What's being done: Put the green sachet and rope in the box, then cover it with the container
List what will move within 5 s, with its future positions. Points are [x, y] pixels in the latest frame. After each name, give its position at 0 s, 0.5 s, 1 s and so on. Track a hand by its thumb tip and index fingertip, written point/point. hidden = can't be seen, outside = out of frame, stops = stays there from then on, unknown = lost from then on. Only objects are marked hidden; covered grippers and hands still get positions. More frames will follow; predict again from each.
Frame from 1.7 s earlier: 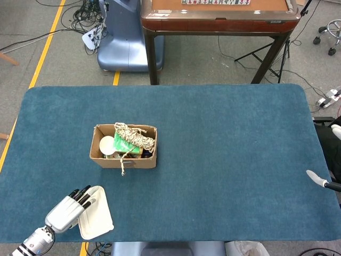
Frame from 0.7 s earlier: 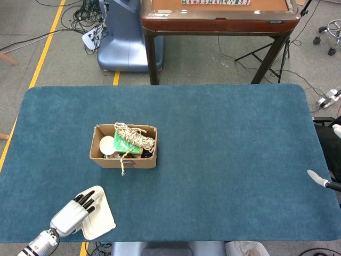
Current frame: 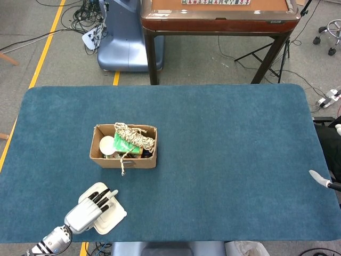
left robot hand: [94, 224]/[111, 204] [90, 225]/[106, 204] [88, 225]/[105, 203] [89, 225]/[106, 204] [89, 225]/[106, 205] [91, 225]/[107, 206] [93, 224]/[107, 208] [94, 222]/[104, 211] [93, 221]/[101, 214] [96, 220]/[101, 214] [98, 218]/[101, 215]

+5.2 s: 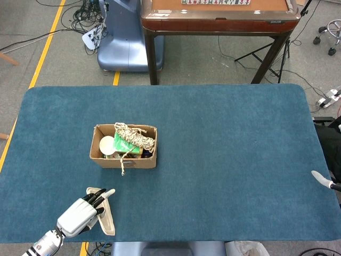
cream rectangular container: [100, 211] [89, 208] [83, 192] [95, 170] [104, 155] [118, 146] [116, 147] [119, 148] [116, 141] [119, 139] [119, 145]
left robot hand: [99, 217]/[102, 215] [92, 208]/[96, 205] [86, 192]/[89, 189] [96, 172]/[99, 171] [100, 156]/[105, 154] [112, 143]/[118, 142] [118, 148]/[123, 147] [127, 157]/[136, 153] [123, 147]/[132, 143] [128, 142]/[138, 135] [132, 141]/[146, 126]

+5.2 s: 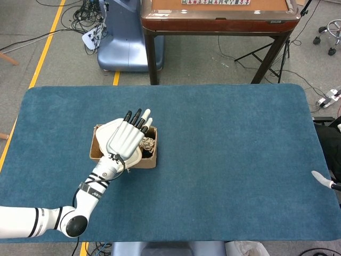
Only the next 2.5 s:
left robot hand: [134, 141]/[150, 119] [124, 150]/[135, 124] [82, 169]/[87, 137] [53, 185]/[53, 151] [43, 192]/[40, 160] [40, 193]/[36, 161]
right robot hand: [312, 172]/[339, 130] [309, 172]/[335, 129] [304, 171]/[325, 130] [298, 169]/[312, 130] [290, 168]/[298, 131] [286, 170]/[291, 132]

